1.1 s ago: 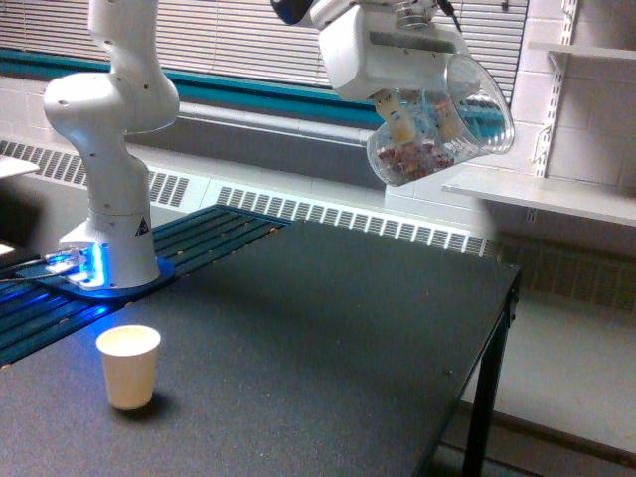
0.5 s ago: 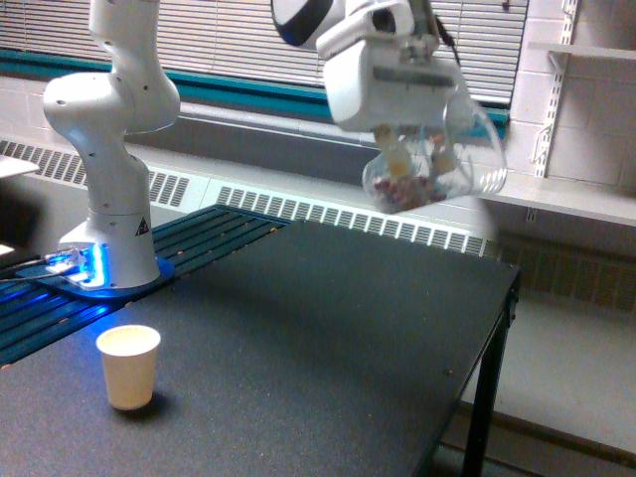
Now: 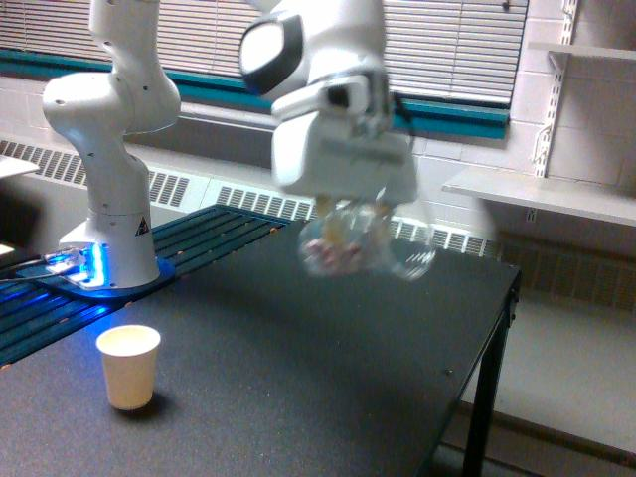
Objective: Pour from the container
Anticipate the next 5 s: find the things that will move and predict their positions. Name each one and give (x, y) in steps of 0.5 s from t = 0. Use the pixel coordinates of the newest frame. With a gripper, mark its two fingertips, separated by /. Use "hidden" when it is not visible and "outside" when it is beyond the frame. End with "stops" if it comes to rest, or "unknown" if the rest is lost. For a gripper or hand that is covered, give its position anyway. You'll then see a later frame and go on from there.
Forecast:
clear plastic container: (367, 236) (271, 295) (239, 283) (202, 276) (159, 276) (133, 283) (120, 290) (117, 294) (113, 295) (117, 293) (126, 291)
red and white candies: (333, 255) (244, 304) (215, 294) (182, 287) (144, 287) (121, 295) (110, 300) (108, 303) (101, 302) (106, 300) (114, 300)
gripper: (354, 248)/(358, 248) (265, 301)/(270, 301) (230, 282)/(235, 282) (198, 286)/(203, 287) (150, 283)/(155, 284) (123, 286)/(129, 287) (111, 295)/(116, 295) (109, 298)/(114, 298) (100, 299)/(106, 299) (108, 293)/(113, 294) (119, 293)/(124, 294)

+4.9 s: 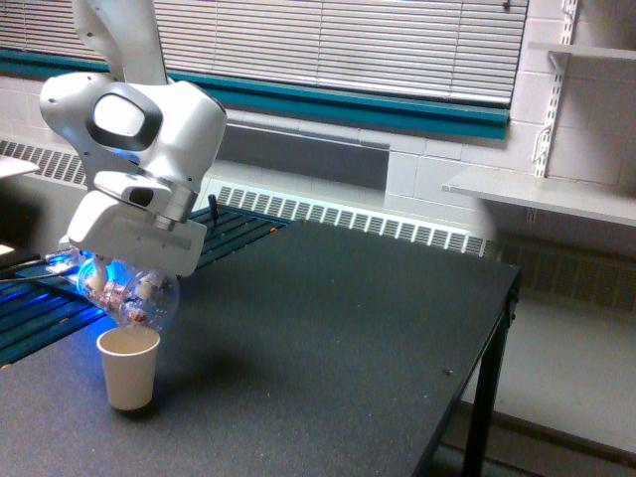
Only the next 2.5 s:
clear plastic container: (128, 292) (119, 287) (109, 285) (101, 283) stops
red and white candies: (115, 301) (108, 296) (98, 291) (94, 296) (101, 303) hidden
gripper: (120, 294)/(125, 295) (111, 288)/(115, 289) (101, 284)/(106, 285) (92, 281)/(96, 282) stops

